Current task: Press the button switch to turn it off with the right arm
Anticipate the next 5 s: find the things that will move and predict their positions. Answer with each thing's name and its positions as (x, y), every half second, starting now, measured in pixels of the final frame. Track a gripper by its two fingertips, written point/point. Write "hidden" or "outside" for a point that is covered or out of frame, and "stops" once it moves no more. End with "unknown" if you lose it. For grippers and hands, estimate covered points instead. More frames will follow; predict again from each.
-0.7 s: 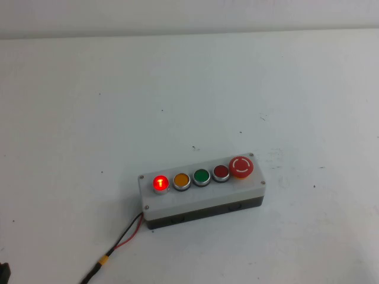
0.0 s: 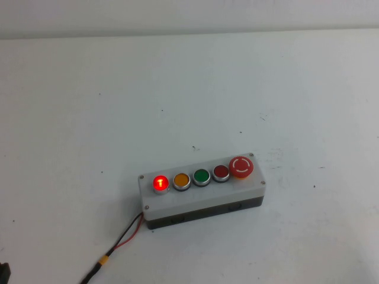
robot's right gripper: outside outside outside outside outside outside (296, 192)/(296, 192) (165, 174)/(165, 174) (160, 174)/(160, 174) (162, 171)/(162, 171) (161, 179)/(161, 179)

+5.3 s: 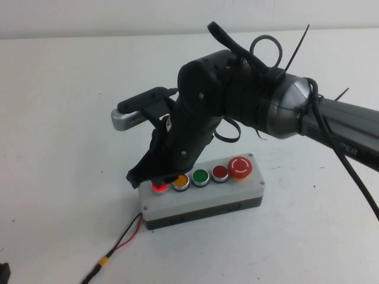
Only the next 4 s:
robot's right gripper: (158, 182)/(158, 182) (158, 185)/(158, 185) (155, 150)/(155, 149) (240, 161)/(240, 161) (306, 190)/(306, 190) (363, 164)/(363, 164) outside outside outside

